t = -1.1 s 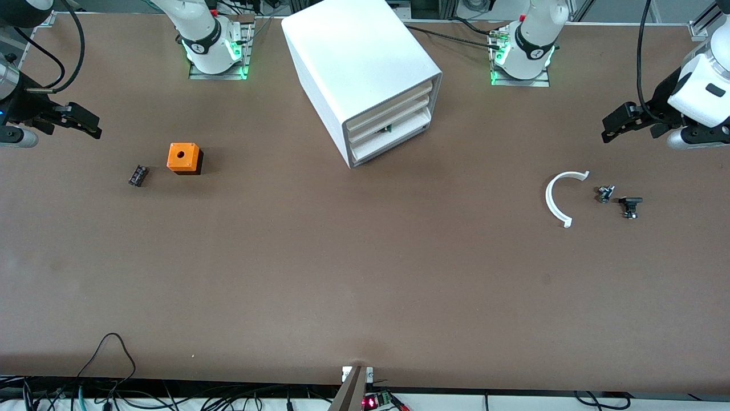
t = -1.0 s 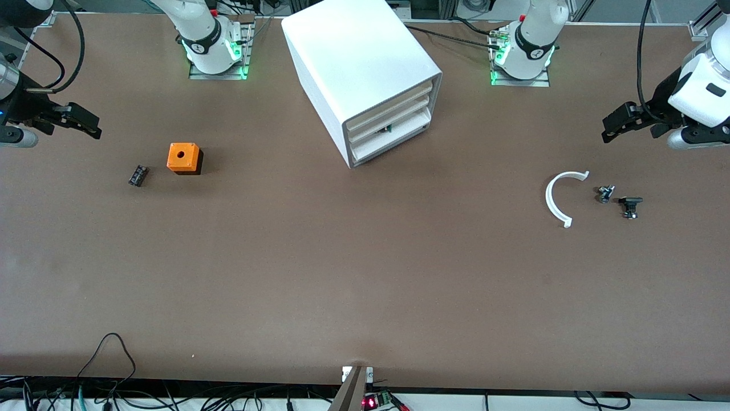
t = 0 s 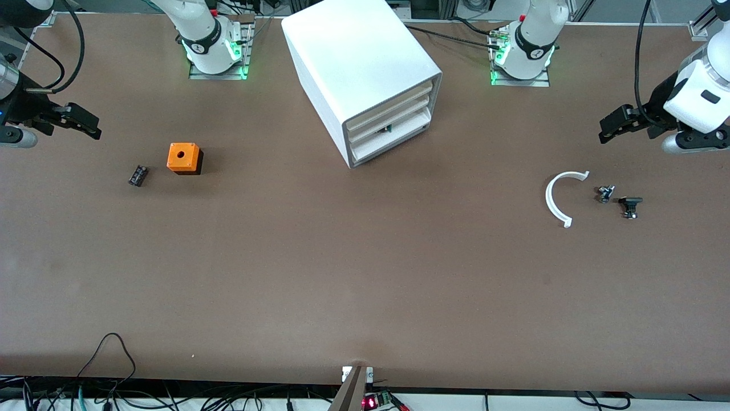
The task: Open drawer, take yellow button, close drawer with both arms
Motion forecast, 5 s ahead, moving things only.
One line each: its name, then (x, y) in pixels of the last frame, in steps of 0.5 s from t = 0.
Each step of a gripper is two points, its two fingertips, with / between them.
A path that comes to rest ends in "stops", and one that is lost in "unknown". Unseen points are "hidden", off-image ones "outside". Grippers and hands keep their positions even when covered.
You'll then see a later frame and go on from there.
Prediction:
white drawer: (375, 82) (375, 82) (375, 82) (375, 82) (375, 82) (379, 88) (391, 106) (404, 127) stops
yellow button with black body: hidden hidden hidden hidden hidden hidden (391, 117) (405, 136) stops
robot's left gripper: (602, 139)/(646, 135) (568, 144)/(607, 143) (494, 140)/(519, 142) (417, 115)/(435, 124) (402, 96)/(420, 106) (403, 94)/(411, 98) (436, 134)/(440, 135) (453, 155)/(466, 161) (540, 176)/(572, 191) (612, 132)/(658, 139) (607, 134)/(654, 136)
robot's right gripper: (53, 132)/(97, 136) (54, 132)/(97, 136) (65, 133)/(107, 134) (79, 131)/(120, 129) (89, 131)/(130, 128) (111, 127)/(153, 120) (146, 149)/(186, 134) (226, 178)/(258, 152) (331, 158)/(345, 123) (384, 167)/(391, 133) (404, 159)/(405, 127)

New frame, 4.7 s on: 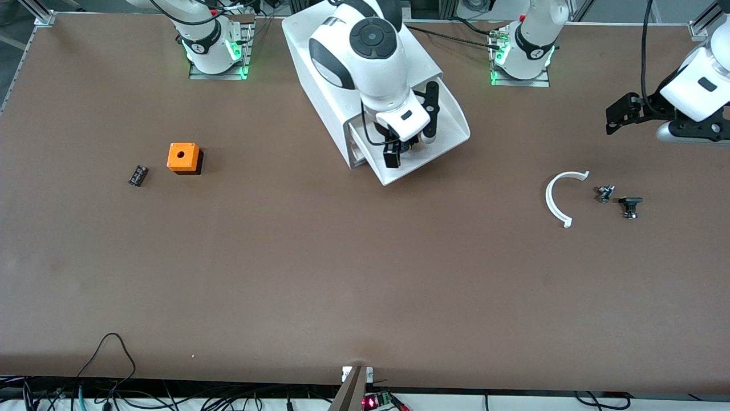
white drawer: (407, 131) (407, 131) (407, 131) (407, 131) (407, 131) (407, 131) (407, 131) (407, 131) (402, 125) (387, 100) (375, 82)
yellow button with black body: (408, 140) (408, 140) (408, 140) (408, 138) (400, 138) (382, 142) (298, 186) (217, 218) (191, 226) stops
robot's left gripper: (608, 131)/(656, 134) (609, 134)/(656, 136) (609, 134)/(656, 136) (609, 134)/(656, 136) (609, 134)/(656, 136) (609, 135)/(656, 136) (560, 171)/(601, 171) (470, 196)/(502, 189) (417, 160)/(447, 150) (395, 126)/(424, 118) (398, 129)/(427, 119)
robot's right gripper: (396, 164)/(399, 131) (402, 160)/(403, 128) (398, 156)/(396, 125) (399, 152)/(396, 128) (400, 146)/(398, 133) (388, 140)/(388, 126) (276, 202)/(289, 190) (197, 211)/(213, 207) (182, 222)/(195, 219) (180, 224)/(203, 218) (160, 214)/(194, 209)

